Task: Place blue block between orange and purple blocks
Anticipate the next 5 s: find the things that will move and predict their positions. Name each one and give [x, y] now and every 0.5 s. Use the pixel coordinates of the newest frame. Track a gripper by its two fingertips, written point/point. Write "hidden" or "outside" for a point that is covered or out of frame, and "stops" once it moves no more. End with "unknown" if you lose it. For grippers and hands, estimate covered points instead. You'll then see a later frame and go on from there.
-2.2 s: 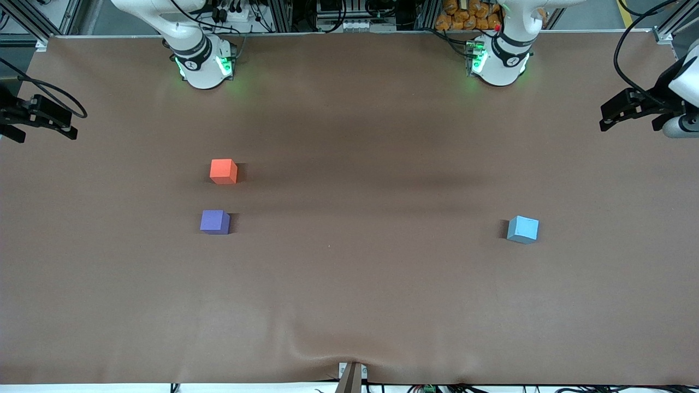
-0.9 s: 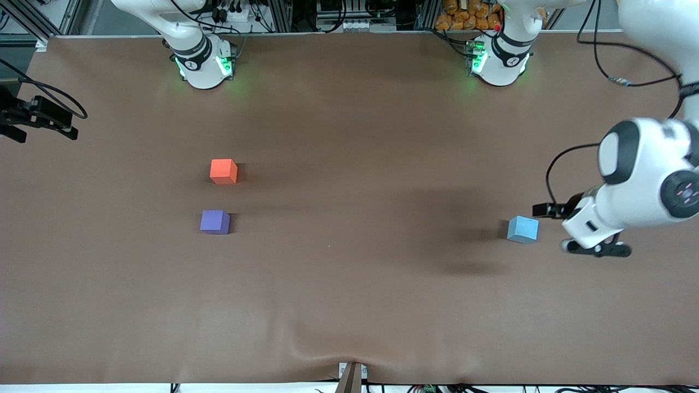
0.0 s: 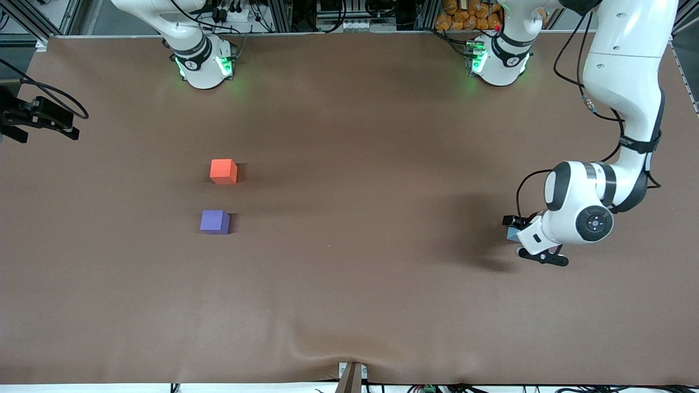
blue block: [523, 229] [514, 232] [494, 238] hidden hidden hidden [342, 179] stops
robot's left gripper: [508, 223]/[538, 229] [510, 227]/[529, 231] [481, 231]/[501, 234] [397, 203]/[417, 205] [336, 173]/[354, 175] [327, 179]/[355, 181] [396, 198]/[433, 192] [489, 188]/[529, 184] [552, 159]/[596, 156] [586, 138]/[632, 138] [591, 132]/[637, 131]
robot's right gripper: [28, 138]/[76, 135] [28, 138]/[75, 135] [26, 138]/[74, 135] [28, 138]/[74, 135] [29, 138]/[75, 136] [32, 141]/[78, 138] [91, 160]/[130, 153] [206, 168]/[244, 165] [284, 181]/[317, 176] [318, 183]/[348, 182] [320, 180]/[348, 179]

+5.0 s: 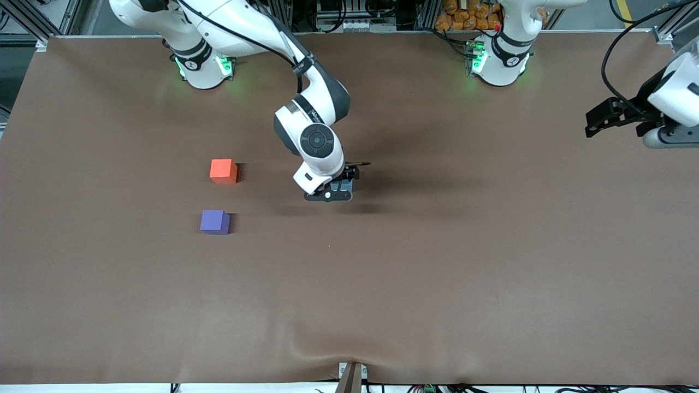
blue block: [342, 179] [342, 179] [342, 179] hidden [240, 197] [201, 199] [208, 196] [216, 194] stops
robot's left gripper: [589, 133]/[635, 132] [595, 128]/[642, 127] [594, 126]/[642, 128] [603, 127]/[650, 128] [603, 131]/[650, 131] [596, 134]/[642, 135] [592, 135]/[638, 136] [585, 134]/[631, 135] stops
robot's right gripper: [319, 179]/[348, 179] [324, 181]/[352, 182] [331, 179]/[353, 180] [308, 176]/[326, 178] [220, 199]/[238, 199] [187, 199]/[203, 199] [194, 194]/[209, 193] [203, 193]/[218, 192] [209, 194]/[223, 193] stops

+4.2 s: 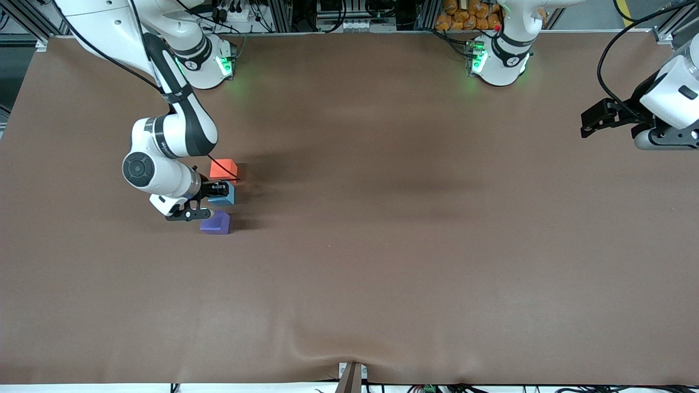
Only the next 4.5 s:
robot's right gripper: [209, 194]/[224, 193] [209, 194]/[224, 193] [197, 196]/[225, 194] [143, 205]/[177, 203] [69, 187]/[108, 188] [14, 155]/[63, 156] [12, 133]/[60, 136] stops

